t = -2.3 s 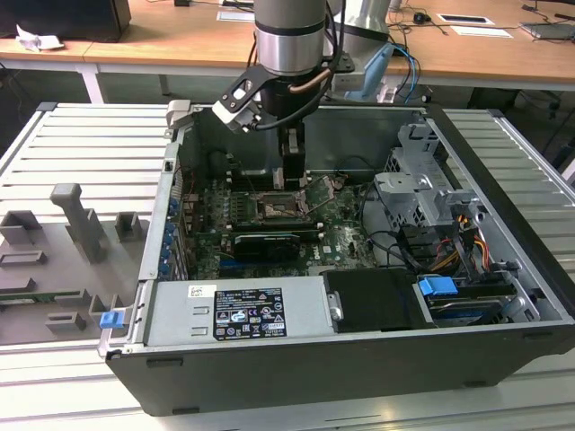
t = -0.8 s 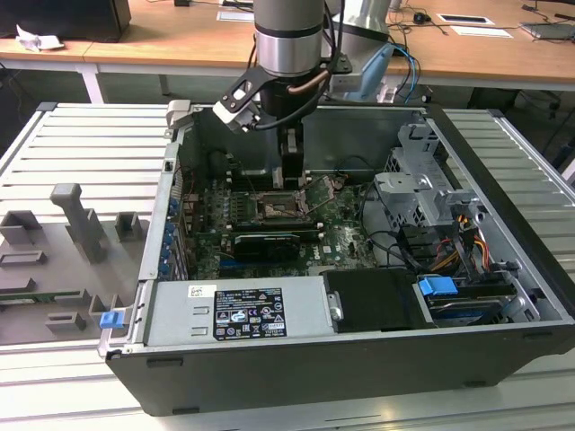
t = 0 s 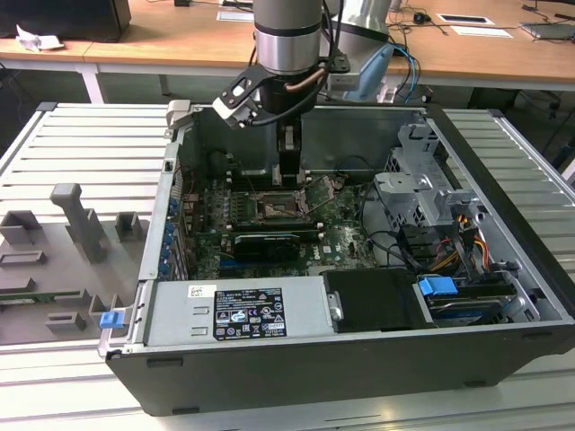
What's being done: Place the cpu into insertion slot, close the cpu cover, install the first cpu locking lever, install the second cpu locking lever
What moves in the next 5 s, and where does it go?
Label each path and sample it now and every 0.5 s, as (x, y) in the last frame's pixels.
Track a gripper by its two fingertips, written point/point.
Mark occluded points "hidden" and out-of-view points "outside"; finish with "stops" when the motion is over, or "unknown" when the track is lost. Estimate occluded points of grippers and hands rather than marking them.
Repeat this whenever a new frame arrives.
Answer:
silver CPU chip: (287, 174) (286, 181) (284, 188) (282, 195) (281, 199) (281, 201) stops
gripper: (290, 189)/(289, 171) (289, 188)/(289, 170) (286, 202)/(284, 184) (283, 211)/(280, 193) (282, 214)/(280, 196) (281, 216)/(280, 198) stops

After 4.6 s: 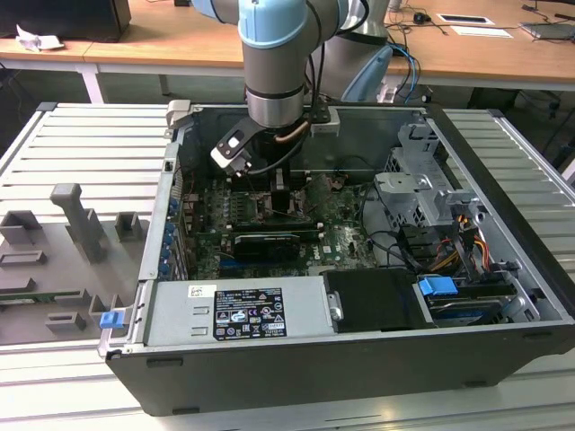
gripper: (281, 221)/(279, 199) (281, 219)/(279, 198) (281, 214)/(280, 202) (281, 208)/(281, 207) (281, 206)/(281, 206) (281, 205)/(281, 205) (283, 205)/(283, 205) (284, 204)/(284, 203) (284, 199)/(284, 199) (284, 196)/(284, 195) (284, 194)/(284, 194)

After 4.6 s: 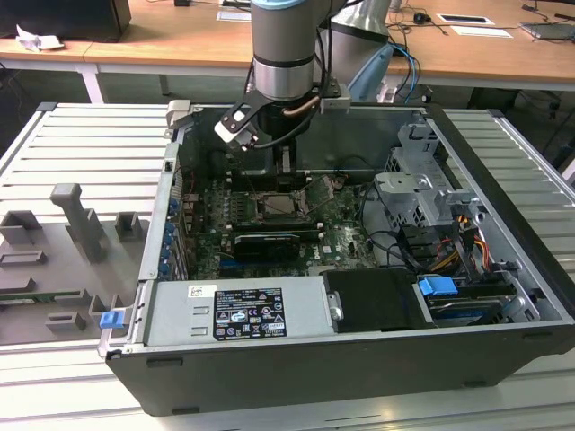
gripper: (284, 195)/(284, 195) (284, 194)/(284, 194) (284, 191)/(284, 190) (285, 186)/(285, 186) (289, 185)/(289, 185) (291, 185)/(291, 184) (297, 184)/(297, 184) (306, 184)/(306, 184) (312, 185)/(312, 184) (320, 185)/(320, 184) (329, 185)/(329, 185)

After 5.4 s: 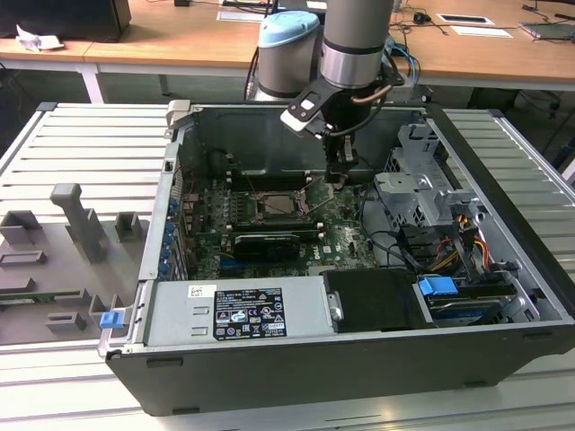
metal CPU socket cover: (316, 194) (316, 194) (316, 194) (316, 194) (316, 194) (313, 192) (310, 191) (306, 190) (302, 189) (296, 191) (285, 201)
gripper: (333, 185)/(333, 185) (337, 185)/(336, 185) (342, 185)/(342, 185) (343, 189)/(343, 189) (338, 190)/(338, 190) (332, 190)/(332, 190) (328, 190)/(328, 190) (322, 191)/(322, 190) (314, 191)/(314, 191) (307, 192)/(307, 191) (301, 196)/(301, 196)

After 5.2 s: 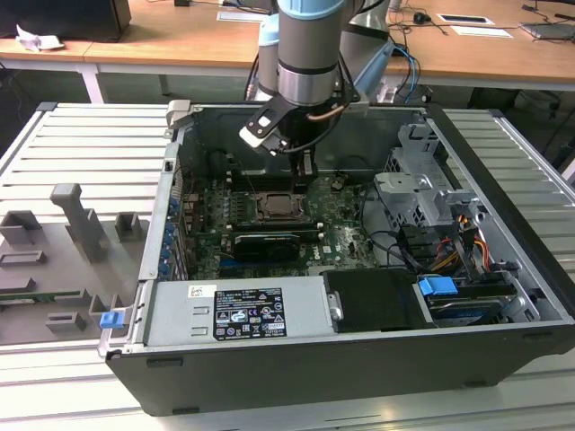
gripper: (299, 196)/(299, 196) (292, 197)/(292, 197) (286, 197)/(286, 197) (284, 197)/(284, 197) (283, 197)/(283, 197) (284, 192)/(283, 192) (284, 187)/(284, 187) (285, 178)/(285, 178) stops

